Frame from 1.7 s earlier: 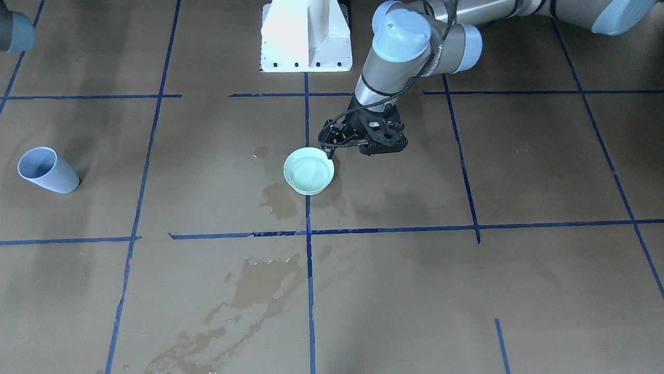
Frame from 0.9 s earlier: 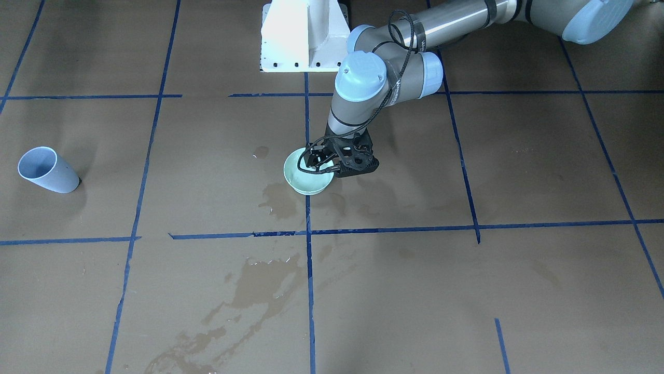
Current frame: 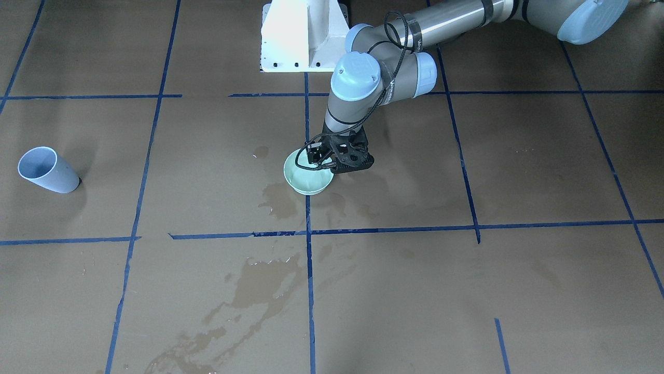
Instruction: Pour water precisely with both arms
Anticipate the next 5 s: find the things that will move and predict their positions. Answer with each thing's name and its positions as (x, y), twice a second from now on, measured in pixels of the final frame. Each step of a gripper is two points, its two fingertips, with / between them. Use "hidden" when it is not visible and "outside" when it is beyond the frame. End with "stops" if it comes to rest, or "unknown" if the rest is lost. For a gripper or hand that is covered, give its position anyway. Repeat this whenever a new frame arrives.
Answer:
mint green bowl: (309, 171) (309, 171) (317, 170) (354, 168) (414, 165) (470, 160) (514, 147) (537, 144) (543, 148) (549, 153) (547, 158)
robot's left gripper: (342, 162)/(320, 166) (334, 165)/(328, 166) (335, 169)/(334, 169) (371, 166)/(370, 166) (426, 167)/(426, 167) (492, 165)/(491, 165) (540, 151)/(539, 151) (558, 148)/(557, 148) (564, 154)/(564, 153) (567, 160)/(566, 159) (575, 167)/(560, 164)

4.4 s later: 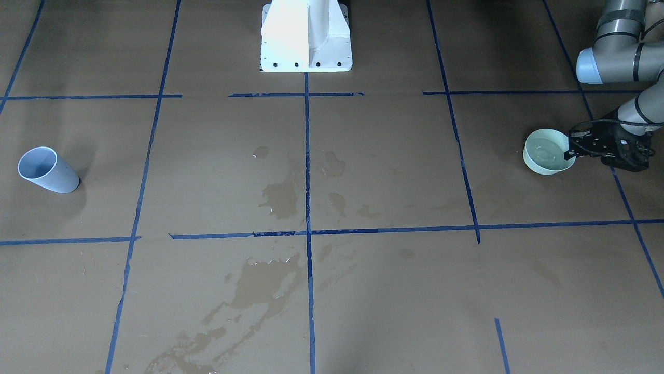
robot's left gripper: (567, 159)/(566, 159) (572, 166)/(561, 164) (614, 168)/(581, 160) outside/(655, 150) outside outside outside outside outside outside outside

